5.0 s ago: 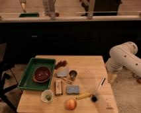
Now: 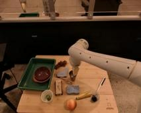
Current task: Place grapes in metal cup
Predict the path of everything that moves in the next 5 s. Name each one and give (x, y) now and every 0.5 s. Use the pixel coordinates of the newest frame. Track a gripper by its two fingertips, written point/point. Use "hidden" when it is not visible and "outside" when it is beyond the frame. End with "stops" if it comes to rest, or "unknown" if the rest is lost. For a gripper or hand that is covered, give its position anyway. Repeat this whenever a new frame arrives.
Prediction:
robot's right gripper: (75, 74)/(69, 60) (73, 74)/(68, 60) (71, 72)/(66, 59) (69, 71)/(65, 58) (68, 71)/(64, 58) (67, 70)/(63, 58) (66, 70)/(62, 58) (66, 70)/(62, 59) (66, 71)/(62, 60) stops

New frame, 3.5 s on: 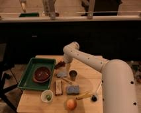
robot's right gripper: (66, 70)/(62, 59) (66, 71)/(62, 60) (67, 72)/(63, 61) (66, 71)/(62, 61) (63, 69)/(59, 58) (61, 68)/(57, 56) (60, 67)/(57, 55) (60, 66)/(57, 55) (61, 67)/(58, 56) (61, 68)/(58, 57) (62, 69)/(59, 58)

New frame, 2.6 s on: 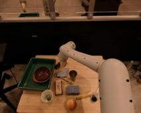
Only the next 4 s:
robot's right gripper: (61, 67)/(57, 56) (61, 67)/(57, 55) (60, 66)/(57, 55) (61, 67)/(59, 56) (61, 68)/(59, 57) (62, 69)/(59, 58) (61, 67)/(59, 61) (60, 65)/(60, 64) (60, 62)/(60, 61)

